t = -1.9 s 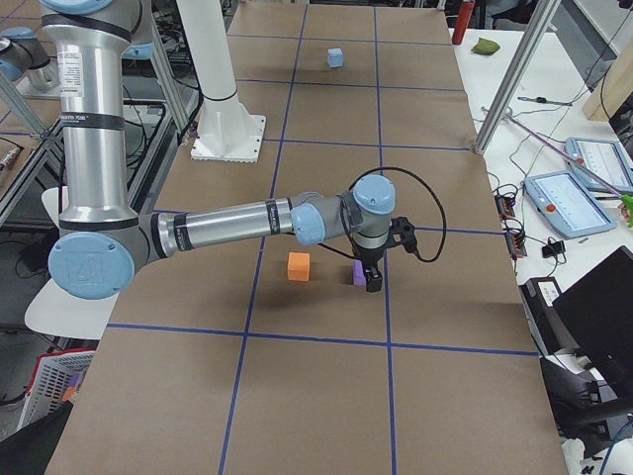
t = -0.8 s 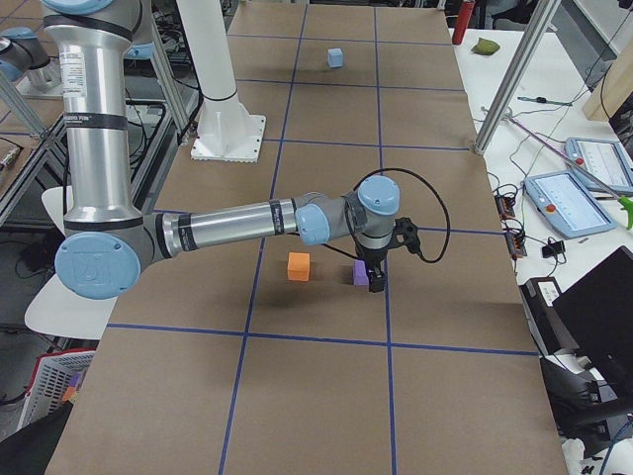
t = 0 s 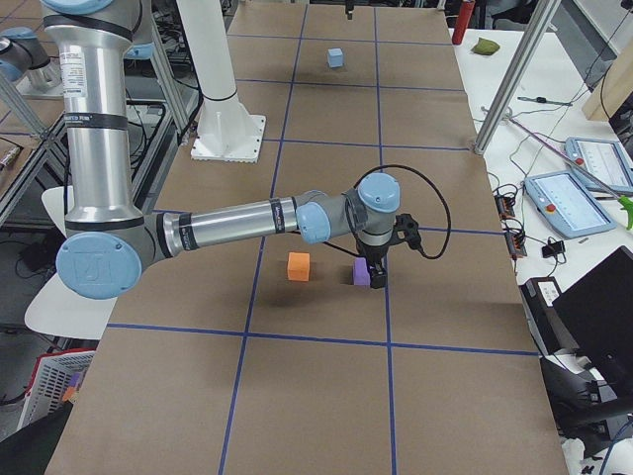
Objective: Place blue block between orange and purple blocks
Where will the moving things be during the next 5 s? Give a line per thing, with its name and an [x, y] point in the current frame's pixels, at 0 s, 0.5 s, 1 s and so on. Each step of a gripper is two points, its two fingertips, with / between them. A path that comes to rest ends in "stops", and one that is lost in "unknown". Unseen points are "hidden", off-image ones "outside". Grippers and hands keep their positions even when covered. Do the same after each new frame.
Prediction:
light blue block: [335, 57] [335, 57] [335, 57] [335, 57] [335, 58] [335, 58] [340, 65] [342, 87] [331, 122] [337, 151] [338, 157]
robot's left gripper: [351, 10]/[352, 15] [344, 32]/[349, 39] [338, 41]/[342, 51] [336, 45]/[340, 55] [335, 48]/[338, 58] [335, 51]/[338, 62] [338, 59]/[340, 66] [342, 86]/[342, 93] [333, 121]/[331, 130] [338, 150]/[337, 160] [338, 155]/[336, 166]

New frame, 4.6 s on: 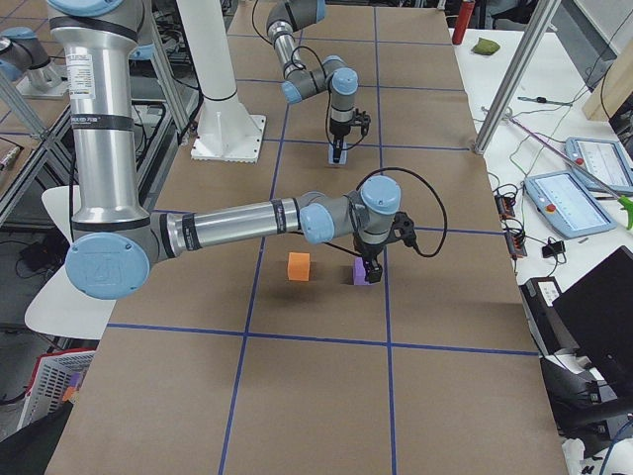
light blue block: [337, 154] [338, 157] [339, 159] [339, 161] [339, 161] [339, 161] [339, 160] [339, 160] [338, 176] [337, 206] [335, 237]
robot's left gripper: [338, 152]/[337, 161] [338, 154]/[336, 167] [344, 136]/[343, 151] [349, 85]/[347, 96] [355, 67]/[353, 78] stops
robot's right gripper: [358, 251]/[368, 279] [356, 253]/[367, 281] [356, 239]/[366, 266] [348, 192]/[351, 216] [334, 150]/[334, 170] [336, 146]/[336, 164] [342, 154]/[342, 171] [342, 157]/[343, 172] [348, 156]/[348, 168] [352, 191]/[352, 205] [343, 238]/[342, 253]

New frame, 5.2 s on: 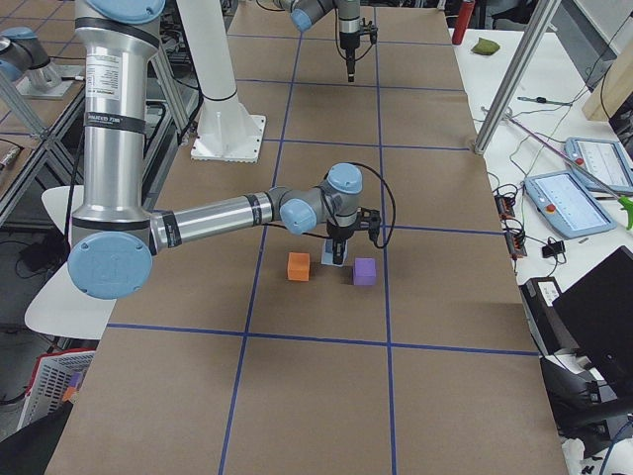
light blue block: [334, 252] [335, 258] [336, 265] [336, 269] [334, 268] [332, 267] [332, 267] [331, 267] hidden hidden hidden
robot's left gripper: [353, 69]/[353, 80] [353, 70]/[353, 81] [352, 71]/[353, 82] [352, 71]/[352, 83] [351, 72]/[352, 83] [351, 71]/[352, 83] [351, 71]/[352, 82] [353, 65]/[353, 76] [365, 37]/[361, 48] outside/[364, 8] outside
robot's right gripper: [339, 248]/[338, 263] [338, 260]/[336, 275] [343, 267]/[341, 282] [340, 264]/[339, 279] [337, 263]/[336, 277] [338, 258]/[336, 280] [340, 251]/[339, 276] [346, 247]/[343, 274] [350, 257]/[348, 287] [343, 270]/[342, 302] [339, 281]/[337, 314]

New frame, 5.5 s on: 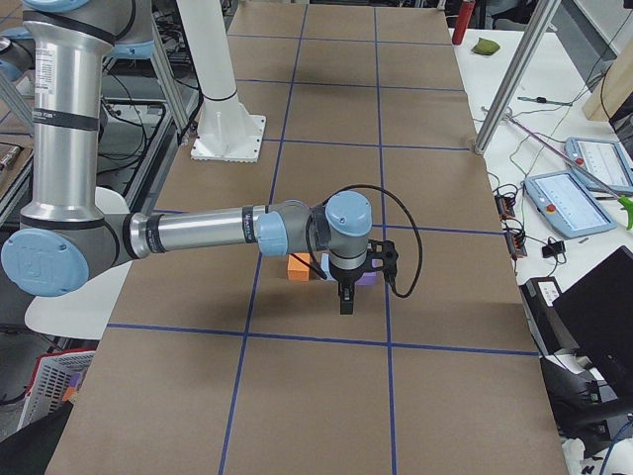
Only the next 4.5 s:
robot's right gripper: [345, 277]/[346, 309] [346, 279]/[349, 312] [354, 273]/[358, 305] [354, 272]/[359, 303] [357, 265]/[363, 296] [360, 260]/[366, 291] [359, 260]/[366, 290] [361, 258]/[368, 288] [361, 254]/[367, 284] [362, 252]/[368, 281]

